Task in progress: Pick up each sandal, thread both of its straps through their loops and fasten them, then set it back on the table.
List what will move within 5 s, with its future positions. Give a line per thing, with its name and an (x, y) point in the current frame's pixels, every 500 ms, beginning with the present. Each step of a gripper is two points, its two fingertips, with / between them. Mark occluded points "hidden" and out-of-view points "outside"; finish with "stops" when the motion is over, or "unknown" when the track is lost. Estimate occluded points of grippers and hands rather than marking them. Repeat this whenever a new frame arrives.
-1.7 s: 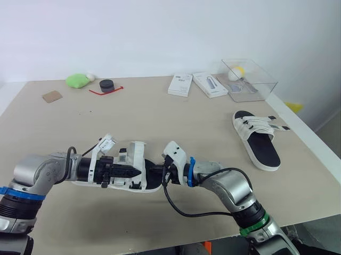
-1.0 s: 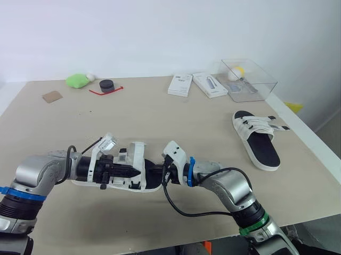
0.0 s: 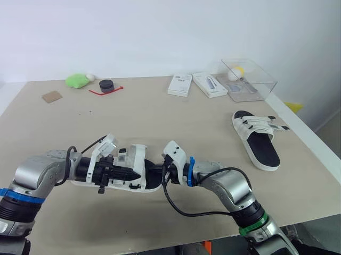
left gripper: (141, 175)/(141, 177) (140, 182)/(140, 183) (143, 173)/(143, 175) (145, 162)/(145, 163) (136, 165)/(137, 173) (125, 174)/(129, 195) (124, 193)/(130, 216) (123, 190)/(132, 211) (124, 190)/(133, 209) (128, 201)/(134, 214) (133, 212)/(135, 219)

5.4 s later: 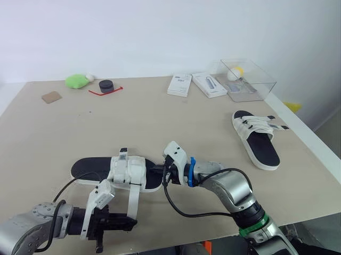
left gripper: (137, 221)/(136, 223) (117, 199)/(118, 231) (135, 198)/(128, 223) (141, 211)/(139, 221) (148, 205)/(148, 207) (151, 171)/(151, 173) (142, 144)/(142, 148) (139, 144)/(139, 147) (137, 151)/(138, 154) (132, 138)/(139, 154) (114, 143)/(114, 170)
right gripper: (150, 168)/(151, 173) (149, 169)/(150, 173) (148, 170)/(149, 174) (147, 171)/(149, 175) (147, 171)/(149, 175) (147, 170)/(149, 175) (148, 170)/(149, 174) (148, 170)/(149, 174) (148, 170)/(150, 174) (153, 167)/(155, 171) (180, 151)/(178, 170)

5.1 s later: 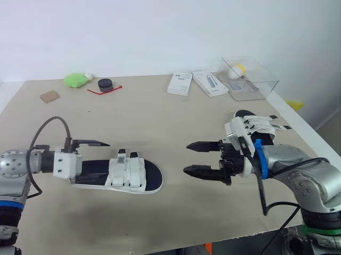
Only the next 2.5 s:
white sandal with black insole: (117, 174) (117, 174) (100, 165) (56, 142) (55, 146) (59, 145)
left gripper: (110, 145)/(108, 174) (120, 154)/(116, 172) (115, 152)/(112, 155) (71, 120)/(74, 124) (67, 120)/(73, 127) (75, 111)/(95, 126)
right gripper: (186, 147)/(183, 170) (184, 146)/(183, 174) (183, 133)/(178, 158) (181, 110)/(166, 127) (173, 119)/(162, 139) (186, 122)/(174, 140)

